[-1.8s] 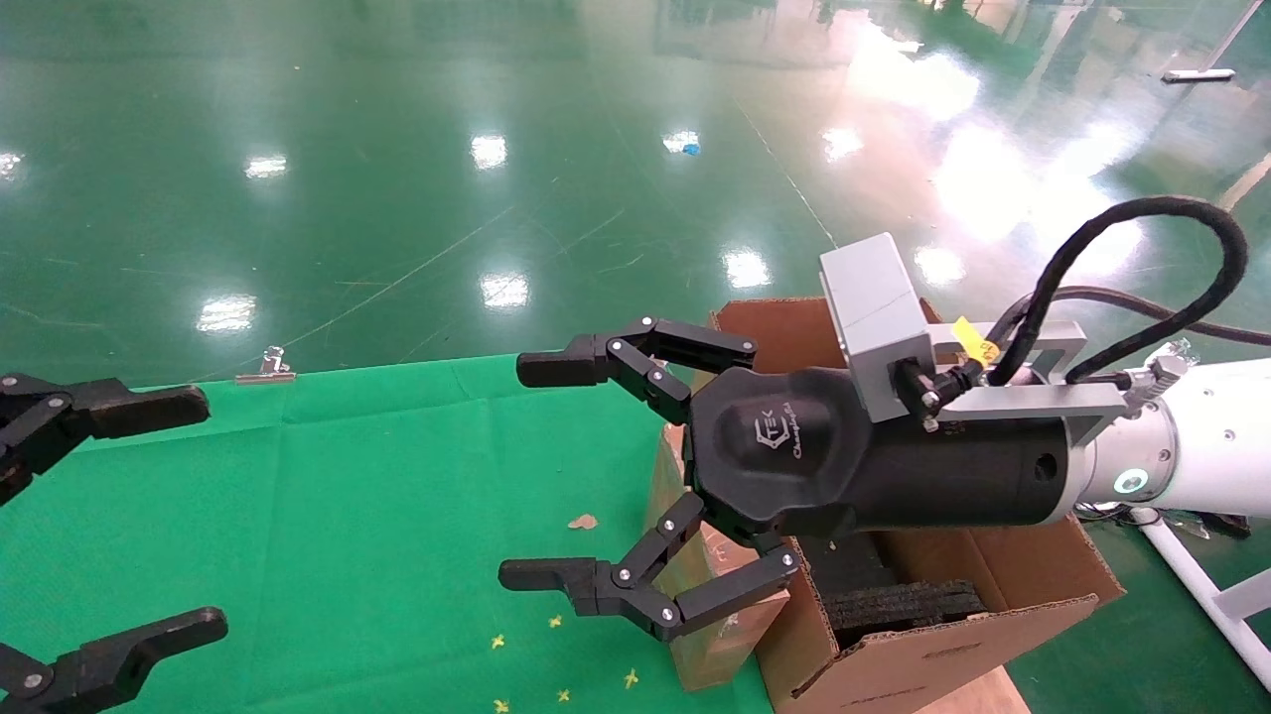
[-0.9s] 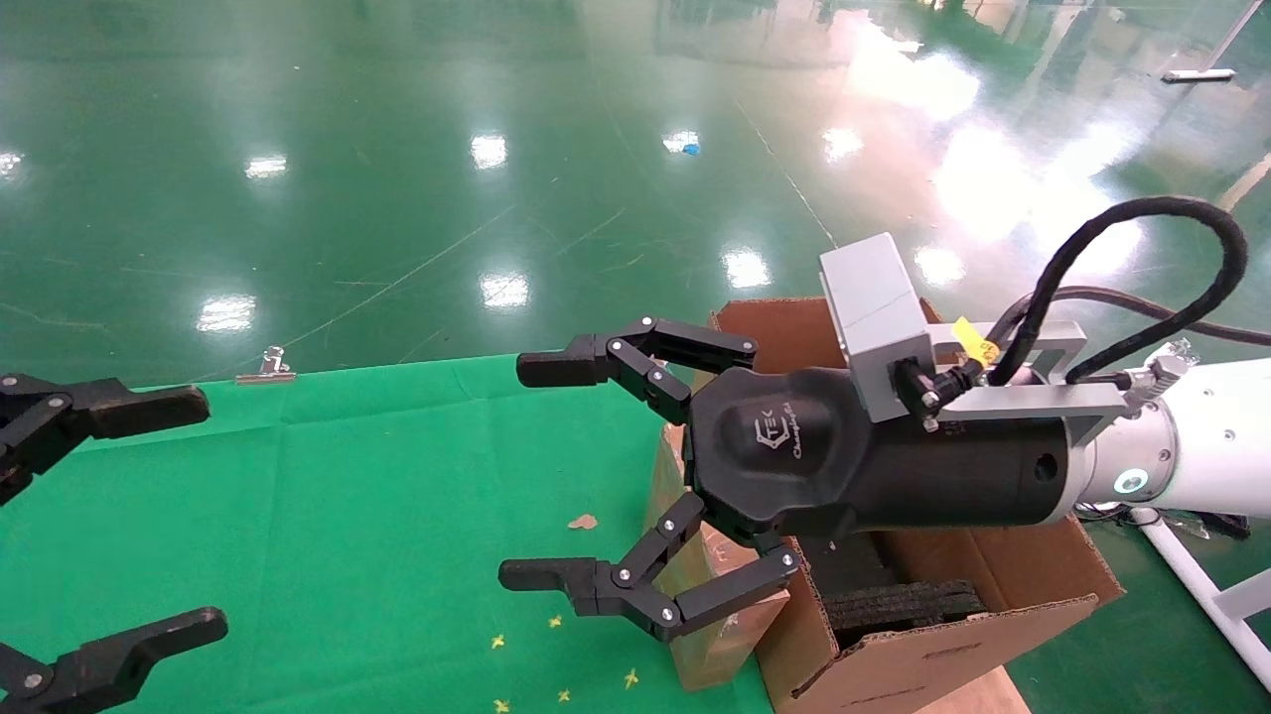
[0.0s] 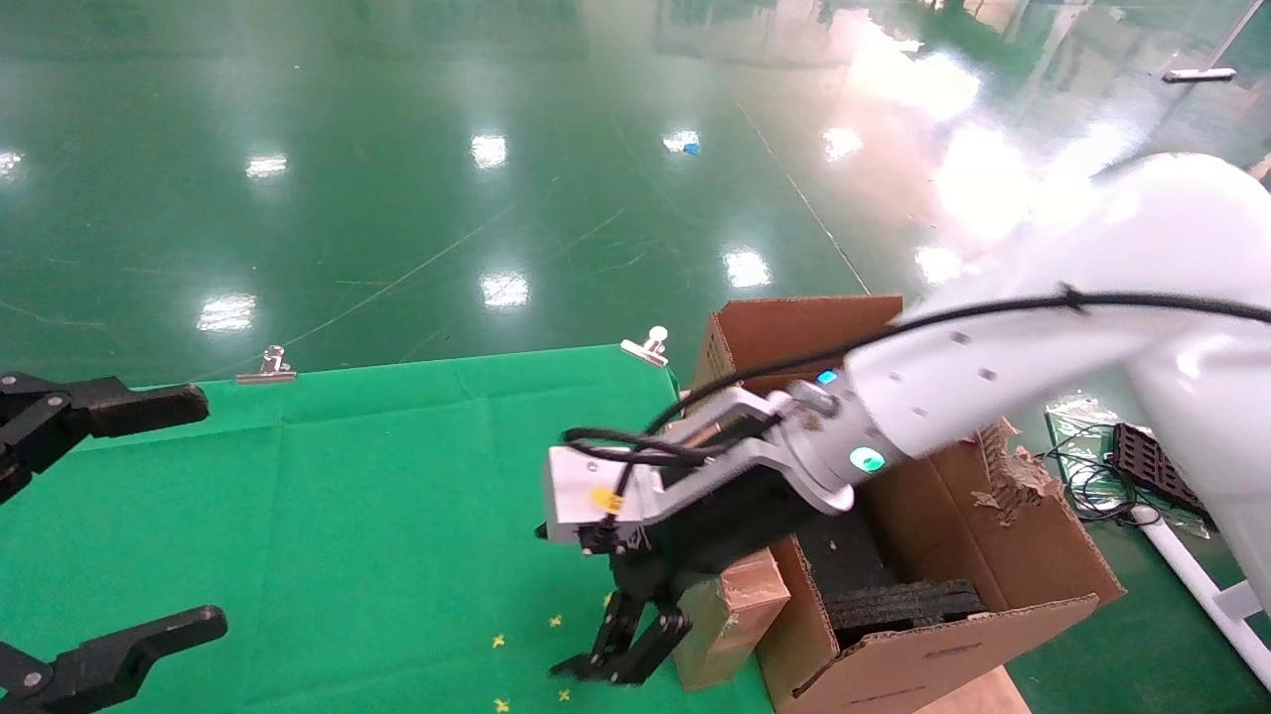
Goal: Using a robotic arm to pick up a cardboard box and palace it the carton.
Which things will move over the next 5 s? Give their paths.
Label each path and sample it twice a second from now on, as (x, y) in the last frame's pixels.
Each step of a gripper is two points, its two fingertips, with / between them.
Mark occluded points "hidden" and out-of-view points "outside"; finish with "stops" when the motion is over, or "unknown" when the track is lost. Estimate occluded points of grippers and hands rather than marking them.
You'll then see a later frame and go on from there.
small brown cardboard box: (711, 553) (711, 553) (711, 553) (711, 553) (711, 553) (711, 553) (715, 554) (714, 539) (691, 460) (817, 433) (942, 406)
robot's left gripper: outside/(43, 500) outside/(43, 500) outside/(43, 500) outside/(43, 500) outside/(43, 500) outside/(43, 500) outside/(45, 501) (72, 694)/(63, 512) (101, 637)/(95, 544) (108, 598)/(106, 574) (109, 591)/(108, 580)
robot's right gripper: (556, 691)/(543, 576) (661, 576)/(642, 480) (748, 568)/(722, 475) (740, 560)/(741, 470) (699, 537)/(748, 481) (689, 556)/(743, 505) (701, 577)/(748, 528) (714, 581)/(745, 549) (687, 454)/(700, 441) (823, 245)/(835, 239) (953, 375)/(966, 372)

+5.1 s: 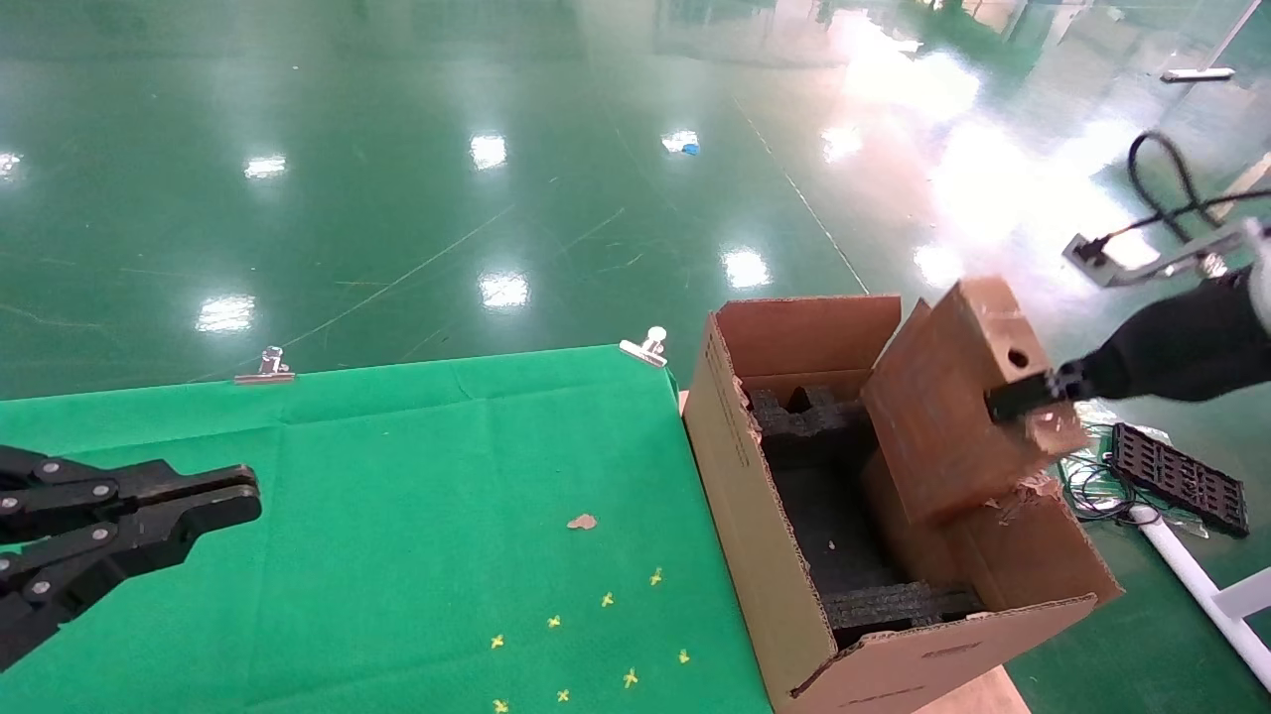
small brown cardboard box: (967, 401) (965, 458) (947, 480) (916, 492) (919, 489) (910, 501) (892, 522) stops
robot's left gripper: (108, 591)/(108, 580) (107, 610)/(104, 564) (90, 664)/(81, 527) (60, 712)/(51, 504) outside/(43, 500) stops
robot's right gripper: (963, 400)/(976, 397) (981, 465)/(995, 463) (954, 494)/(967, 491) (918, 511)/(929, 509) (922, 507)/(936, 504) (914, 470)/(944, 463) (909, 292)/(960, 273) (915, 187)/(981, 157) (790, 232)/(842, 192) (665, 317)/(704, 259) (576, 416)/(603, 326)

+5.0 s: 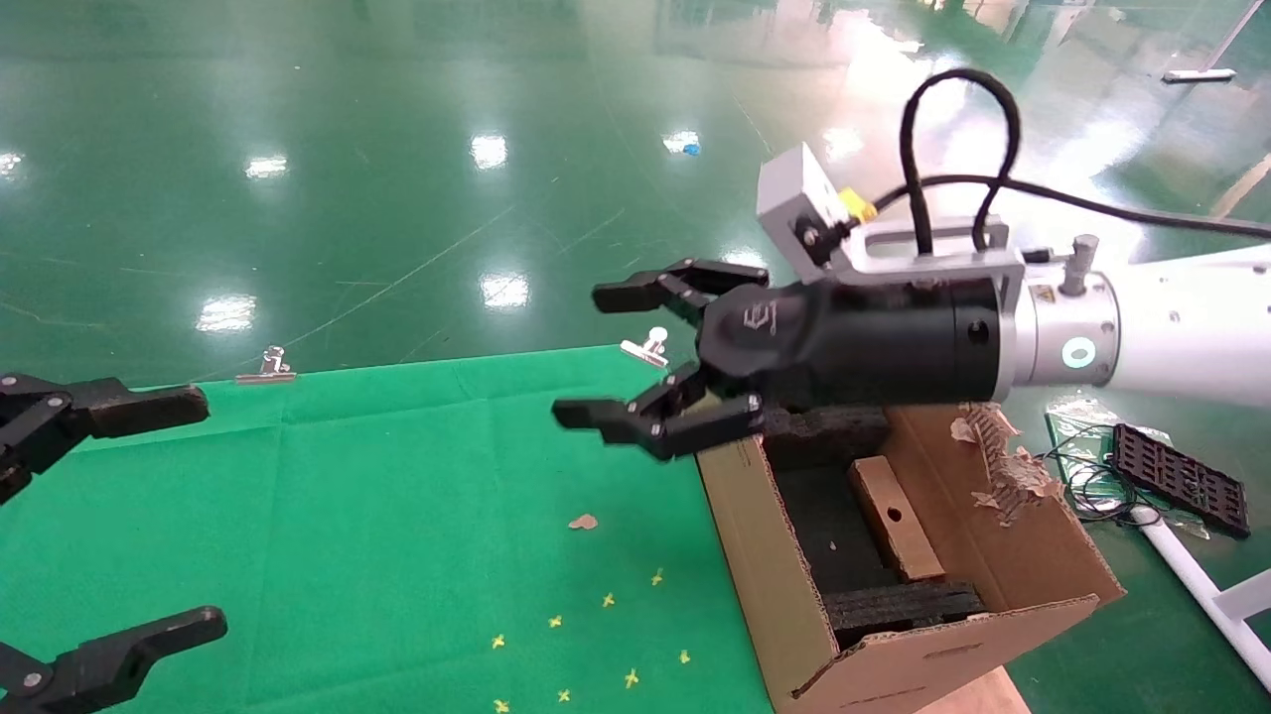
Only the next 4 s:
robot's right gripper: (576, 416)/(603, 326) (532, 546)/(542, 400) (529, 598)/(533, 428) (529, 585)/(534, 421) stops

